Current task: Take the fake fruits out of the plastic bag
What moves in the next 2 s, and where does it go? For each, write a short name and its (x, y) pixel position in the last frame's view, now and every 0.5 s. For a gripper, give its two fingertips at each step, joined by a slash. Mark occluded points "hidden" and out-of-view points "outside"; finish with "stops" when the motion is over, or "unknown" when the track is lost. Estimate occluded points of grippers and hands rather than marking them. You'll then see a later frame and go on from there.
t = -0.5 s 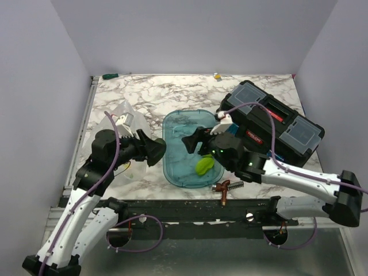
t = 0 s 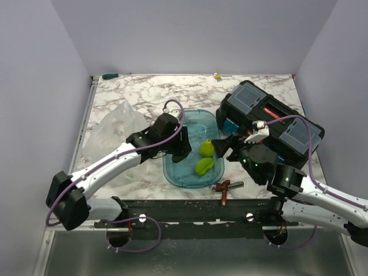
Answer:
dark green avocado: (181, 153) (183, 162) (188, 169) stops
robot's left gripper: (179, 148)/(190, 148) (182, 156)/(193, 157) (179, 150)/(194, 151) (149, 111)/(168, 116) (103, 106)/(123, 113)
robot's right gripper: (213, 139)/(228, 140) (223, 140)/(236, 142) (220, 141)/(235, 143) (227, 121)/(243, 122) (246, 108)/(260, 107)

